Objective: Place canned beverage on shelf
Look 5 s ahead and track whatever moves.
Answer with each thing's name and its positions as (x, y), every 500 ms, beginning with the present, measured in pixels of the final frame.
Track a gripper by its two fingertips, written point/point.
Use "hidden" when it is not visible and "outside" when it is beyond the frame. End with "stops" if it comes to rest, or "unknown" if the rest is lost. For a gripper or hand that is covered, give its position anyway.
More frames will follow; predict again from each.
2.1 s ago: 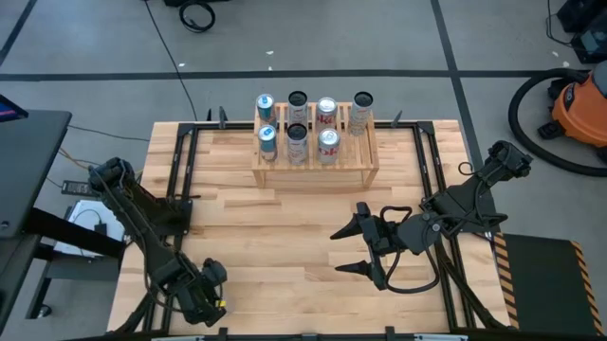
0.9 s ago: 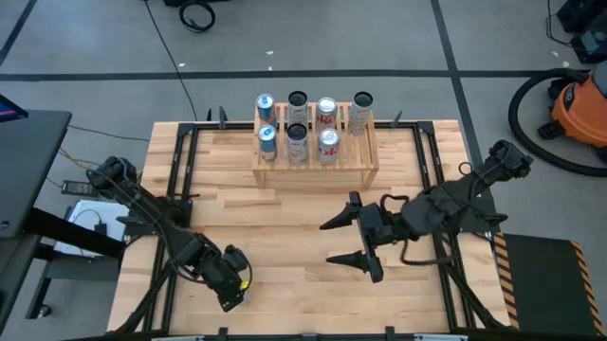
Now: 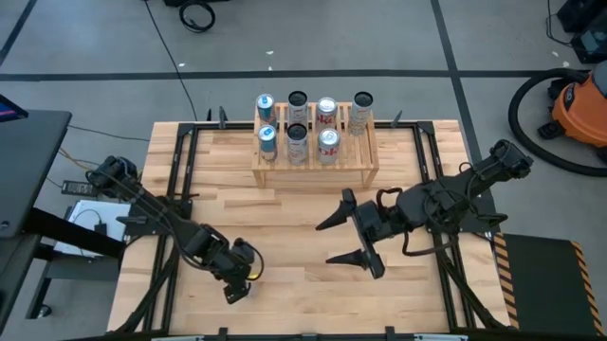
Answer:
white can with black lid: (244, 281) (246, 280) (258, 277) (265, 275) (270, 273) (276, 271) (280, 269) (280, 269) (280, 269) (280, 268) (282, 264)
robot's left gripper: (235, 277)/(241, 291) (238, 275)/(241, 291) (249, 268)/(249, 286) (259, 265)/(256, 285) (268, 262)/(263, 282) (281, 257)/(277, 278) (276, 257)/(273, 277) (277, 257)/(274, 279) (278, 258)/(274, 279) (279, 254)/(276, 276) (280, 251)/(279, 274)
robot's right gripper: (326, 262)/(315, 230) (312, 276)/(305, 247) (294, 290)/(289, 262) (273, 285)/(271, 260) (271, 286)/(268, 262) (273, 288)/(269, 264) (273, 287)/(269, 264) (273, 285)/(270, 268) (273, 285)/(270, 268) (274, 285)/(270, 267) (271, 278)/(270, 260)

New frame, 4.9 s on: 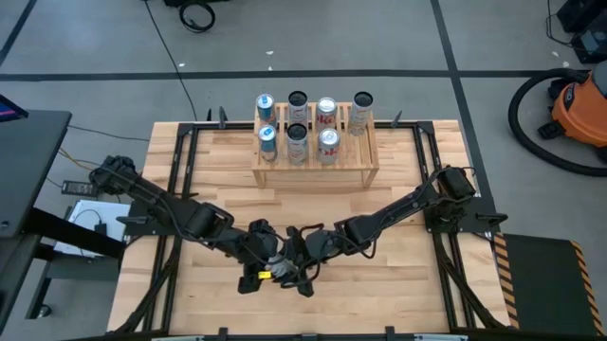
white can with black lid: (282, 265) (283, 258) (293, 238) (304, 219) (324, 191) (357, 149) (388, 119) (399, 122) (388, 140) (377, 144) (365, 149)
robot's left gripper: (279, 252)/(277, 274) (281, 247)/(279, 274) (292, 242)/(291, 269) (294, 220)/(293, 247) (284, 212)/(281, 240) (282, 208)/(279, 236) (282, 208)/(279, 236) (283, 200)/(282, 228) stops
robot's right gripper: (272, 281)/(270, 263) (270, 266)/(272, 248) (282, 257)/(285, 239) (297, 241)/(300, 222) (318, 206)/(324, 187) (347, 164)/(355, 145) (372, 132)/(381, 114) (386, 135)/(394, 118) (371, 148)/(379, 134) (363, 154)/(371, 140) (352, 154)/(359, 139)

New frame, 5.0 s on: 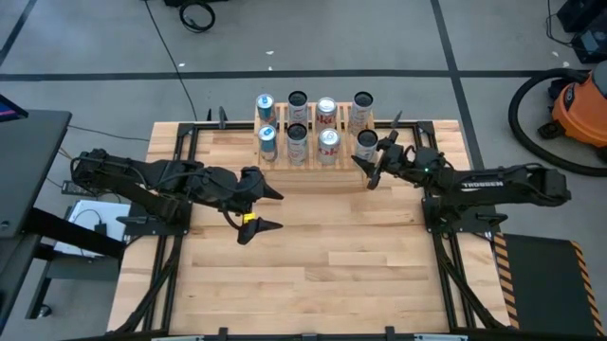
robot's left gripper: (283, 198)/(282, 225) (283, 198)/(282, 225) (283, 198)/(282, 225) (283, 197)/(283, 224) (283, 193)/(284, 219) (277, 189)/(278, 216) (277, 189)/(277, 216) (276, 186)/(277, 212) (247, 180)/(244, 206) (241, 188)/(236, 213) (244, 197)/(238, 221)
robot's right gripper: (352, 154)/(359, 139) (349, 148)/(356, 134) (349, 148)/(357, 132) (348, 149)/(359, 130) (356, 150)/(364, 129) (360, 149)/(369, 127) (359, 147)/(367, 126) (364, 136)/(370, 114) (382, 128)/(387, 105) (404, 155)/(403, 130) (404, 172)/(404, 149)

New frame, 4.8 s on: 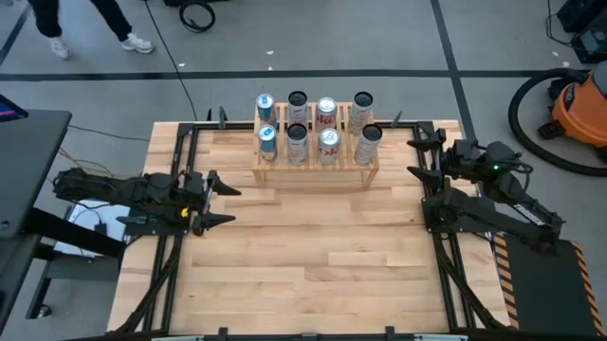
robot's left gripper: (242, 194)/(236, 218) (246, 203)/(240, 226) (246, 205)/(241, 229) (246, 206)/(241, 230) (246, 206)/(241, 230) (246, 206)/(242, 229) (243, 202)/(238, 226) (240, 200)/(235, 224) stops
robot's right gripper: (407, 165)/(406, 141) (392, 178)/(392, 157) (383, 183)/(382, 163) stops

